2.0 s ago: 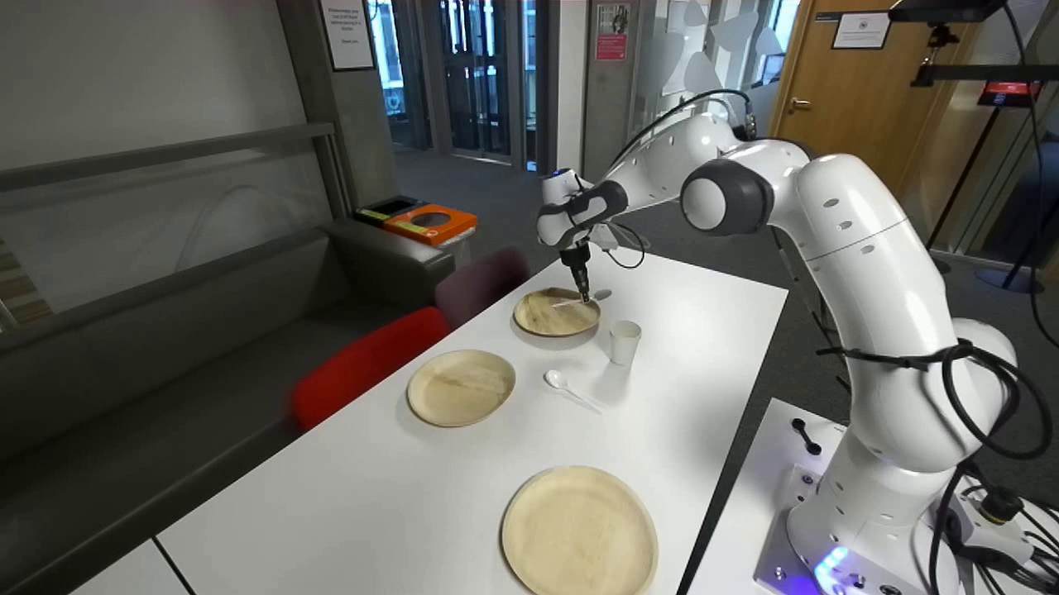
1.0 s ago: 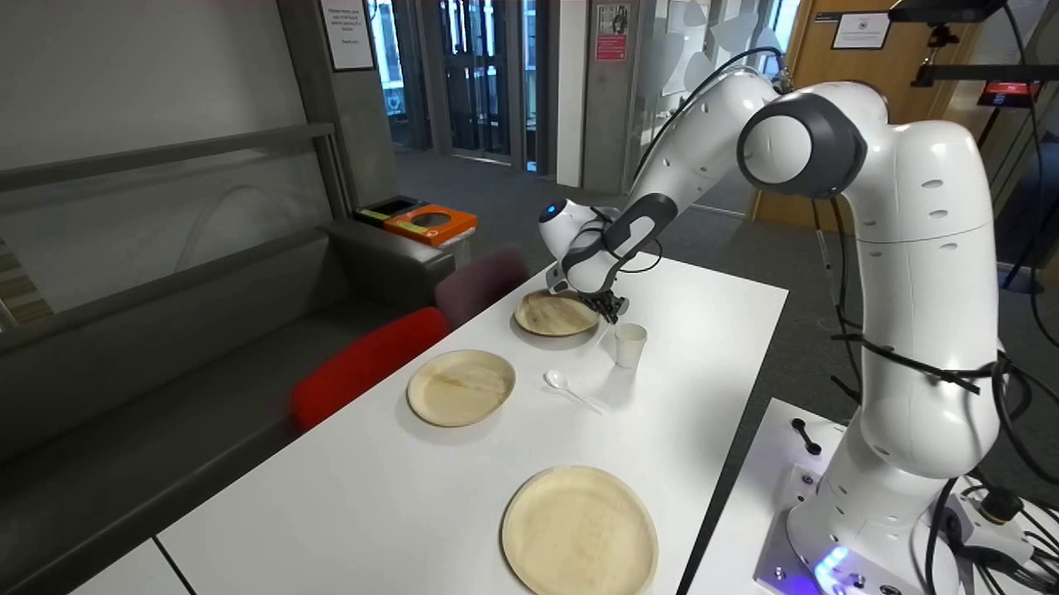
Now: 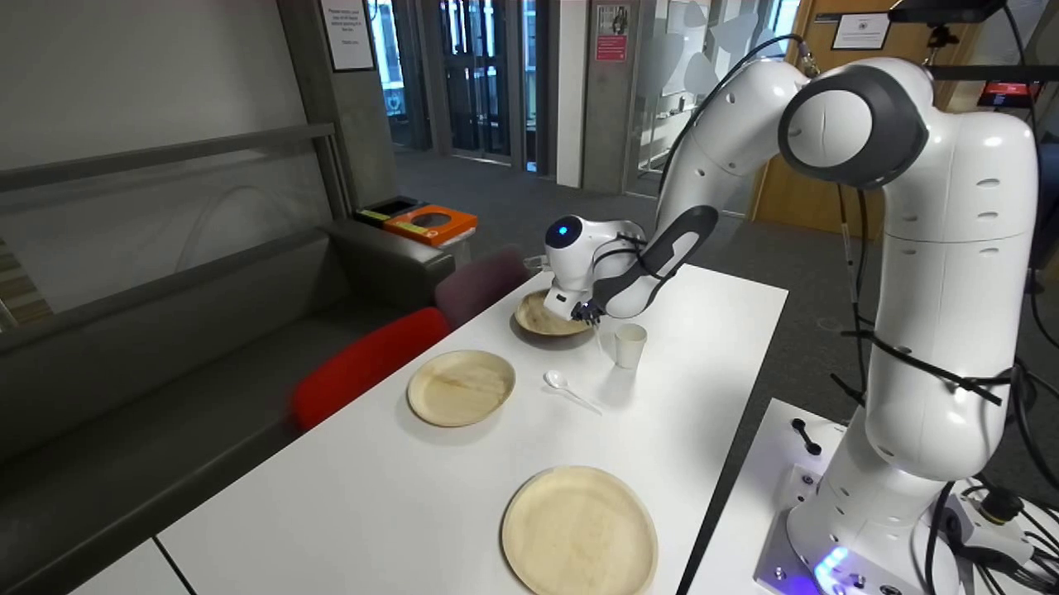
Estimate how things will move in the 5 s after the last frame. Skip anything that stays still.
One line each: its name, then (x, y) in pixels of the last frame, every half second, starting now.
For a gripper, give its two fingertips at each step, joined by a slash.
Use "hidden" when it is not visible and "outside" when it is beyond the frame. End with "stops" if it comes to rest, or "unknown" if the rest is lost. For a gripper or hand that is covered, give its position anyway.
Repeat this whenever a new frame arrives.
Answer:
white plastic spoon: (597, 329) (589, 353) (584, 370) (578, 383) (575, 389) stops
gripper: (591, 323)/(594, 322) (582, 349)/(585, 347) (581, 368)/(583, 366) (577, 379)/(578, 377) (575, 387)/(576, 385) (572, 389)/(574, 386) (565, 393)/(577, 379) (557, 389)/(585, 367) (568, 385)/(600, 367) stops

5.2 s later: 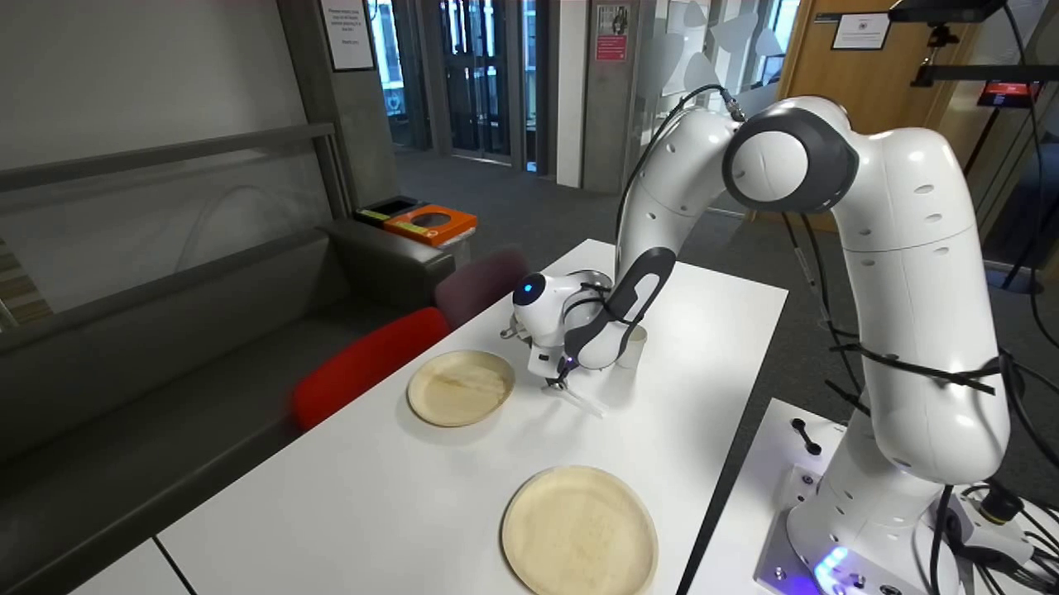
gripper: (566, 385)/(598, 368) (572, 391)/(603, 371) (572, 394)/(601, 372) (571, 392)/(597, 366) (572, 394)/(597, 368) (574, 391)/(592, 373) (573, 389)/(593, 370) (570, 385)/(595, 360) (581, 371)/(609, 348) (568, 355)/(605, 342) (573, 323)/(610, 320)

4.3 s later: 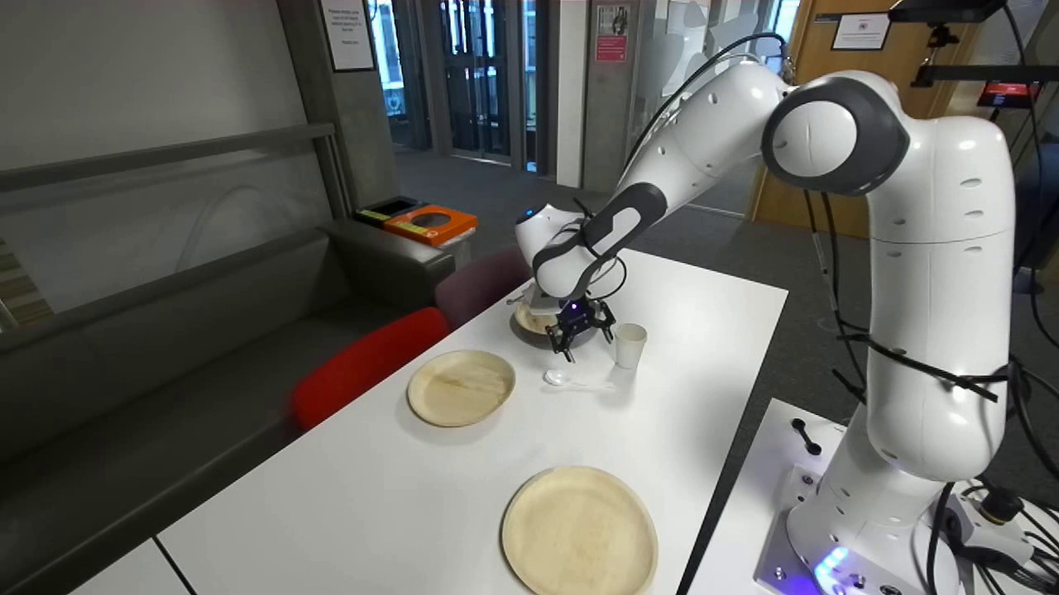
gripper: (575, 360)/(608, 342) (567, 342)/(605, 335) (583, 301)/(619, 302) (583, 303)/(618, 304) (570, 308)/(599, 315) (563, 305)/(582, 319) (563, 278)/(570, 298) (584, 269)/(583, 293) (598, 303)/(602, 327) (596, 311)/(601, 333) (596, 314)/(601, 336)

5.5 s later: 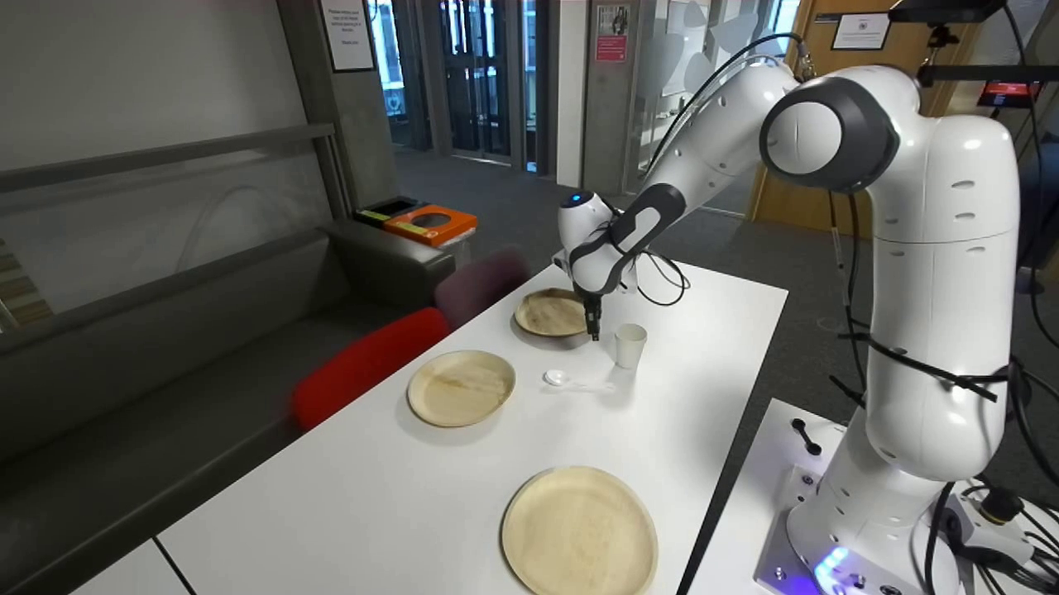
gripper: (597, 313)/(597, 338) (599, 326)/(600, 353) (593, 340)/(596, 367) (584, 346)/(587, 373) (573, 347)/(575, 374) (582, 363)/(585, 389) stops

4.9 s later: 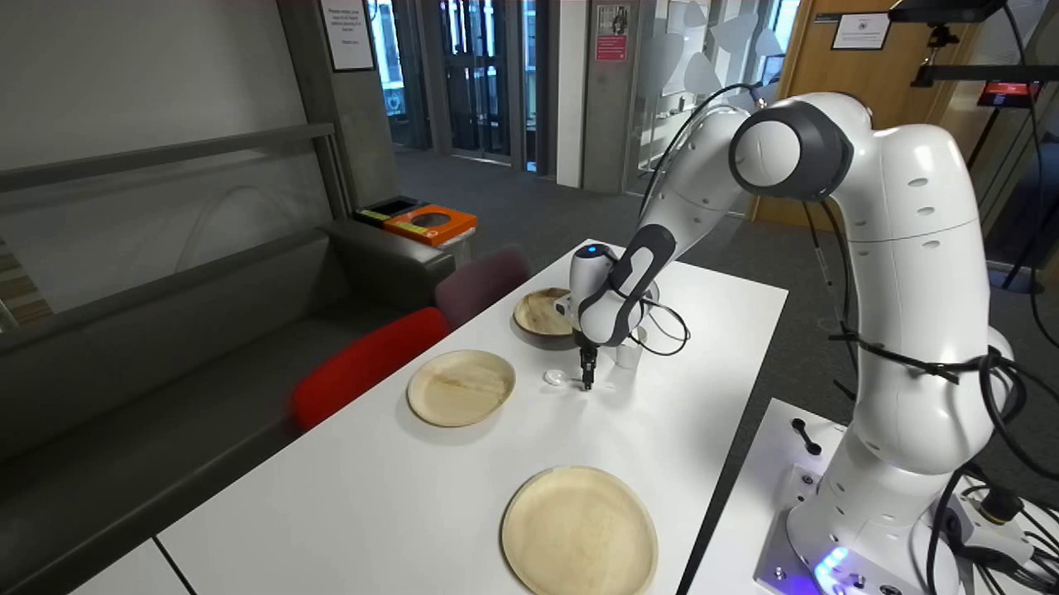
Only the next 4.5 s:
gripper: (587, 365)/(588, 387) (585, 370)/(585, 389) (582, 372)/(582, 385) (581, 377)/(581, 380) (581, 375)/(581, 382) (582, 369)/(582, 388) (582, 363)/(581, 388) (574, 322)/(572, 348) (591, 280)/(587, 303) (618, 283)/(600, 301)

